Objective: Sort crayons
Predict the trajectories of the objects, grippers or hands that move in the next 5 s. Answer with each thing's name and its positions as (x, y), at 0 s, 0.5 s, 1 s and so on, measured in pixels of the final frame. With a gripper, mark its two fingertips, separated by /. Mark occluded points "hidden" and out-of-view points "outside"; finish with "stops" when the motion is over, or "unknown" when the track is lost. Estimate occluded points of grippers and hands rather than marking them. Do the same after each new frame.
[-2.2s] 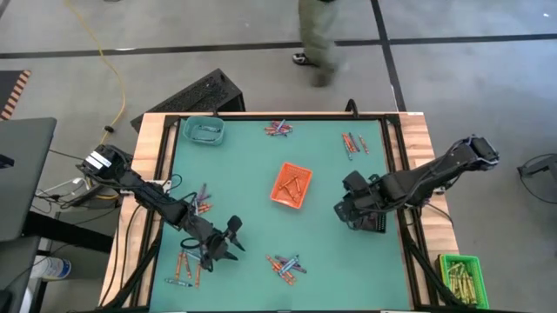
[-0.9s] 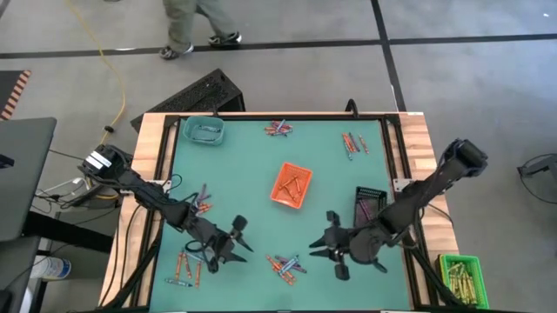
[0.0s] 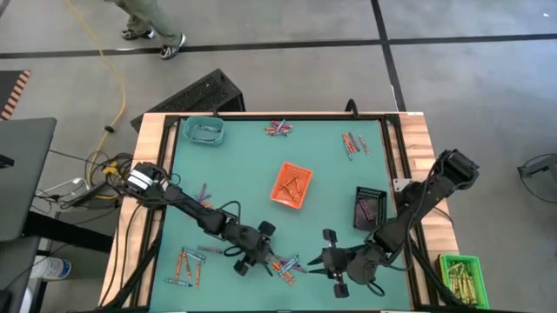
blue crayon: (288, 265) (288, 265) (284, 260) (278, 248) (273, 242) (272, 242) hidden hidden hidden hidden hidden
blue crayon: (290, 263) (289, 262) (287, 258) (280, 251) (278, 251) (278, 251) (278, 251) (278, 251) (278, 251) (278, 251) hidden
orange crayon: (274, 263) (274, 263) (274, 264) (272, 264) (269, 263) (267, 264) (265, 265) stops
robot's left gripper: (273, 254)/(269, 262) (268, 258)/(267, 259) (262, 257)/(262, 258) (258, 256)/(258, 256) (257, 256)/(257, 256) (255, 257)/(255, 257) (254, 258)/(251, 261) (243, 257)/(237, 264) (237, 254)/(231, 262) (239, 243)/(235, 252) (245, 234)/(243, 243)
robot's right gripper: (309, 272)/(308, 267) (310, 272)/(309, 266) (310, 272)/(309, 266) (304, 266)/(303, 260) (280, 247)/(280, 242) (269, 241)/(268, 236) (267, 234)/(267, 228) (266, 239)/(265, 230) (269, 241)/(267, 234) (270, 243)/(270, 243) (267, 246)/(267, 246)

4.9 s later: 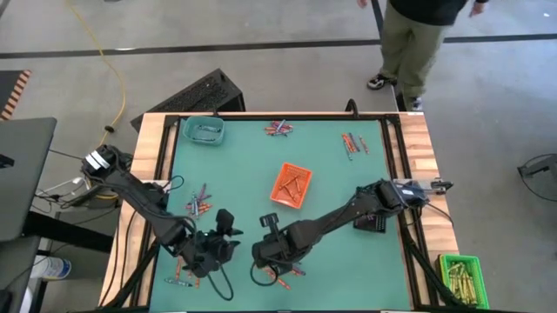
blue crayon: hidden (261, 249) (254, 261) (245, 272) (240, 279) (238, 279) (238, 280) (243, 263) (251, 224) hidden hidden
robot's left gripper: (244, 235)/(241, 243) (244, 238)/(242, 248) (246, 256)/(243, 265) (243, 271)/(240, 279) (238, 282)/(236, 284) (236, 283)/(235, 288) (235, 286)/(235, 287) (242, 275)/(242, 276) (257, 225)/(256, 226) (248, 167)/(248, 168) (225, 133)/(224, 133)
robot's right gripper: (267, 245)/(266, 245) (265, 248)/(265, 248) (256, 262)/(256, 262) (248, 272)/(248, 272) (242, 276)/(242, 276) (240, 275)/(240, 275) (239, 275)/(239, 275) (245, 264)/(244, 255) (280, 244)/(283, 230) (306, 255)/(310, 243) (317, 263)/(322, 252)

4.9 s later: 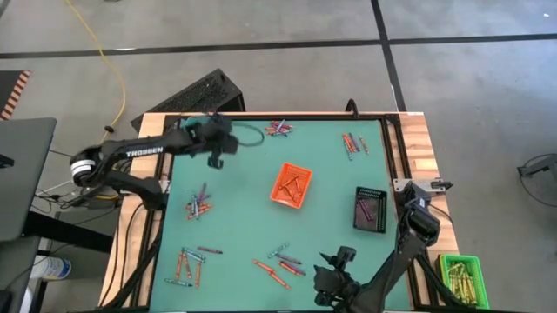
robot's left gripper: (230, 138)/(230, 139) (220, 124)/(220, 125) (219, 128)/(219, 129) (217, 117)/(218, 125) (232, 124)/(235, 132) (238, 192)/(236, 202) (233, 226)/(229, 235) (229, 240)/(224, 249) (244, 257)/(240, 266) (263, 260)/(259, 268) (260, 263)/(257, 266)
robot's right gripper: (316, 263)/(321, 252) (315, 263)/(321, 252) (314, 266)/(320, 255) (313, 266)/(320, 255) (289, 269)/(291, 257) (286, 255)/(283, 246) (279, 251)/(276, 244) (267, 264)/(265, 256) (268, 276)/(267, 268) (291, 289)/(291, 280) (298, 288)/(298, 279)

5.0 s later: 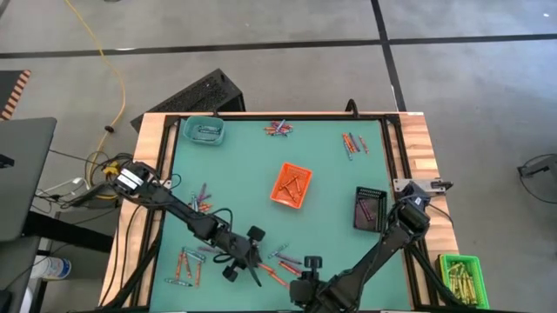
orange crayon: (263, 266) (268, 253) (274, 241) (282, 218) (289, 184) (294, 191) stops
orange crayon: (280, 280) (279, 286) (278, 291) stops
robot's left gripper: (260, 263)/(257, 266) (259, 261)/(259, 262) (262, 261)/(261, 261) (278, 215)/(278, 215) (285, 179)/(285, 179) (289, 178)/(290, 180) (276, 214)/(273, 223) (255, 265)/(249, 275) (261, 286)/(256, 296) (270, 290)/(266, 301) (271, 283)/(269, 292)
robot's right gripper: (298, 288)/(298, 279) (299, 288)/(300, 279) (303, 287)/(303, 278) (313, 284)/(315, 275) (313, 285)/(315, 276) (311, 286)/(313, 278) (307, 302)/(308, 293) (302, 305)/(303, 296) (301, 305)/(302, 296) (301, 310)/(302, 301) (301, 311)/(302, 303)

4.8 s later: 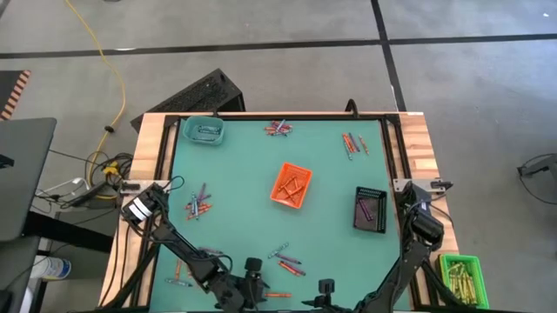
orange crayon: (278, 296) (279, 291) (279, 283) (285, 251) (287, 224) (286, 212) (286, 210) (287, 210) (291, 212) (290, 212) (292, 202)
robot's left gripper: (270, 288)/(268, 299) (269, 287)/(268, 288) (268, 284)/(268, 285) (275, 243)/(275, 243) (286, 212)/(286, 212) (275, 216)/(275, 221) (273, 206)/(273, 212) (278, 210)/(278, 216) (278, 215)/(278, 216) (278, 218)/(278, 219) (284, 211)/(284, 211)
robot's right gripper: (301, 311)/(302, 303) (301, 311)/(301, 302) (302, 311)/(302, 302) (307, 296)/(308, 288) stops

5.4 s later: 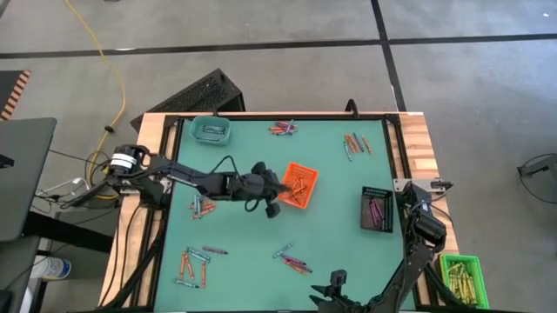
purple crayon: (215, 250) (215, 250) (215, 250) (215, 250) hidden hidden (218, 254) (218, 254) (218, 256) (222, 257) (238, 258)
robot's left gripper: (287, 187)/(287, 187) (287, 182)/(288, 185) (291, 202)/(290, 210) (271, 247)/(268, 256) (246, 256)/(242, 265) (215, 242)/(212, 251) (216, 247)/(213, 255) (219, 254)/(217, 260) (220, 255)/(219, 257) (224, 258)/(224, 258) (241, 257)/(241, 258)
robot's right gripper: (310, 294)/(312, 286) (310, 293)/(311, 285) (309, 294)/(311, 285) (303, 282)/(305, 274) (281, 275)/(281, 267) (275, 268)/(274, 260) (275, 264)/(274, 256) (275, 264)/(274, 257) (276, 265)/(275, 258) (277, 267)/(276, 259) (284, 267)/(284, 260)

